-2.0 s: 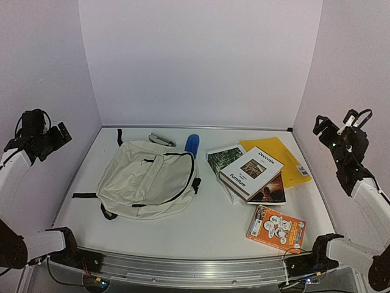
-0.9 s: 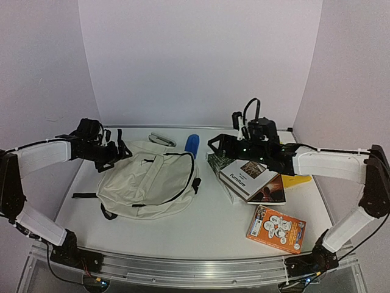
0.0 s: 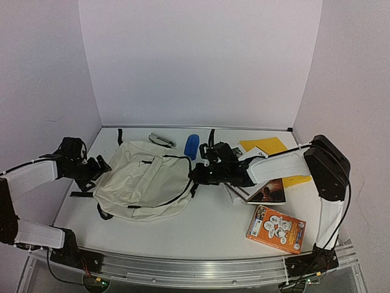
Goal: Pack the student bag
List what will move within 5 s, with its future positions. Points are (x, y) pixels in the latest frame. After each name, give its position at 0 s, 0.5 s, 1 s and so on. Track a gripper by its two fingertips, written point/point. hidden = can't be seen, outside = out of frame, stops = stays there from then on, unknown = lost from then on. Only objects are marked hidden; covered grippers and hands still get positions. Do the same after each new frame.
cream backpack: (144, 181) (151, 184) (156, 187) (156, 187) (159, 190) (171, 191) (174, 190) (174, 190) (174, 190) (175, 190) (177, 186)
robot's left gripper: (95, 185)/(110, 169) (97, 194)/(113, 179) (112, 175)/(125, 161) (99, 175)/(114, 159) (100, 200)/(113, 183) (121, 187)/(130, 177) (125, 181)/(135, 169) (116, 189)/(126, 176) (124, 195)/(132, 185) (132, 190)/(133, 190) (135, 179)/(135, 179)
robot's right gripper: (191, 176)/(191, 176) (183, 202)/(191, 202) (188, 172)/(208, 172) (194, 173)/(207, 172) (200, 188)/(201, 188) (211, 195)/(211, 195) (210, 176)/(226, 179) (175, 162)/(189, 162) (138, 195)/(148, 193) (138, 198)/(144, 197) (146, 196)/(152, 195)

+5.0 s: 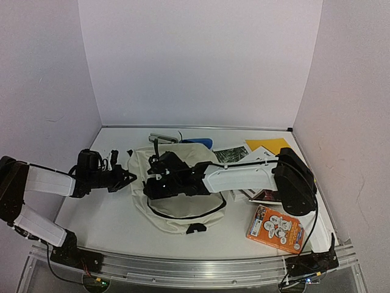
cream backpack: (177, 186) (178, 186) (179, 186) (178, 186) (178, 186) (179, 185) (175, 180) (172, 177) stops
robot's left gripper: (135, 177)/(135, 177) (136, 175)/(136, 175) (137, 176)/(137, 176) (137, 176)/(137, 176) (136, 176)/(136, 176) (136, 178)/(137, 178) (131, 177)/(131, 177) (126, 177)/(130, 172) (124, 182)/(137, 170) (132, 192)/(141, 183) (139, 196)/(144, 191)
robot's right gripper: (146, 191)/(152, 191) (145, 182)/(151, 182) (143, 185)/(148, 185) (146, 186)/(147, 186) (151, 189)/(151, 189) (153, 195)/(153, 195) (152, 197)/(152, 197) (156, 202)/(156, 202) (151, 196)/(152, 196) stops

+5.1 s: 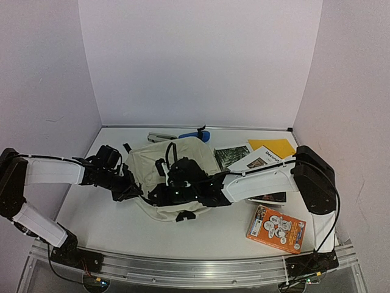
cream backpack: (172, 177) (172, 177) (168, 176) (162, 177) (162, 177) (162, 177) (162, 178) (162, 179) (162, 183) (160, 186) (158, 189)
robot's left gripper: (141, 194)/(142, 193) (139, 192)/(140, 191) (132, 188)/(133, 188) (124, 187)/(125, 187) (135, 162)/(150, 159) (171, 181)/(184, 183) (185, 185)/(187, 186) (185, 185)/(185, 185) (179, 180)/(179, 180) (172, 173)/(173, 173) (169, 156)/(170, 156)
robot's right gripper: (150, 197)/(150, 197) (162, 196)/(162, 196) (178, 191)/(178, 191) (200, 181)/(201, 181) (202, 177)/(202, 177) (201, 176)/(201, 176) (200, 176)/(200, 176) (203, 177)/(203, 177) (209, 173)/(209, 173) (208, 169)/(208, 169) (199, 156)/(199, 156)

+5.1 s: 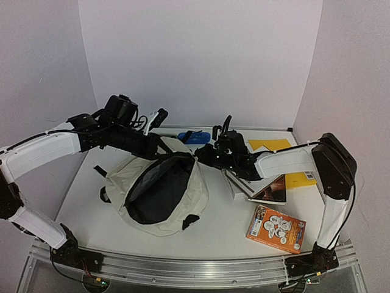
cream backpack: (158, 189) (157, 194) (155, 199) (153, 203) (151, 205) (151, 204) (153, 200) (153, 197) (153, 194) (158, 188) (158, 190)
robot's left gripper: (171, 155)/(172, 155) (184, 163)/(184, 163) (184, 179)/(184, 179) (188, 197)/(188, 197) (195, 205)/(195, 205) (179, 180)/(179, 180) (170, 168)/(171, 168) (170, 165)/(170, 165) (154, 153)/(154, 153) (122, 148)/(123, 147) (117, 155)/(117, 155)
robot's right gripper: (199, 152)/(199, 153) (195, 152)/(195, 152) (190, 156)/(190, 156) (190, 160)/(190, 160) (186, 162)/(186, 162) (201, 147)/(210, 150) (208, 156)/(222, 164) (193, 188)/(204, 194) (201, 188)/(201, 188) (219, 175)/(219, 175) (216, 169)/(216, 170)

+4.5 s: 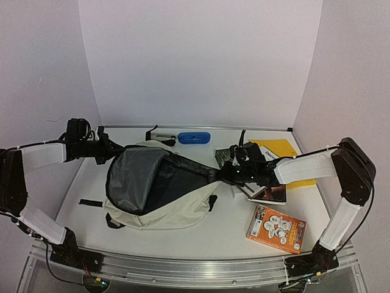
white Decorate Furniture book: (258, 171) (258, 171) (258, 171) (258, 171) (258, 171) (258, 171) (255, 171) (254, 163) (241, 134) (218, 109) (213, 107)
robot's left gripper: (122, 149)/(122, 148) (117, 156)/(117, 156) (121, 168)/(122, 167) (117, 171)/(124, 161) (104, 158)/(117, 145) (115, 160)/(127, 147) (117, 161)/(129, 147) (114, 154)/(128, 142) (145, 139)/(160, 129) (174, 124)/(187, 115) (177, 123)/(190, 113)
robot's right gripper: (219, 175)/(219, 175) (216, 169)/(216, 169) (207, 158)/(216, 160) (224, 131)/(244, 138) (276, 142)/(295, 152) (279, 162)/(289, 170) (280, 166)/(282, 168) (280, 157)/(280, 157) (277, 126)/(277, 126) (248, 105)/(248, 106) (242, 105)/(242, 105)

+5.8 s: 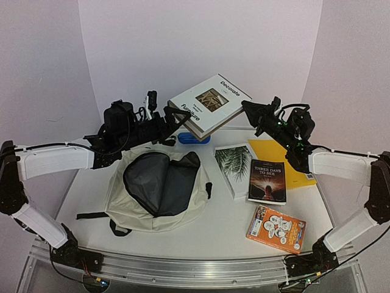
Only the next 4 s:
white Decorate Furniture book: (210, 106) (207, 107) (208, 105) (207, 104) (195, 118) (202, 132) (204, 133) (204, 130) (203, 137)
robot's left gripper: (177, 126)/(190, 115) (179, 119)/(190, 106) (186, 114)/(190, 107) (186, 111)/(188, 105) (170, 121)/(172, 116) (174, 132)/(173, 127) (176, 131)/(175, 127) (175, 131)/(175, 124) (130, 142)/(140, 126)
robot's right gripper: (243, 103)/(243, 103) (240, 104)/(240, 104) (241, 101)/(241, 105) (246, 99)/(246, 115) (248, 101)/(258, 115) (235, 121)/(238, 129) (228, 126)/(227, 131) (226, 124)/(225, 128) (225, 131)/(225, 136)

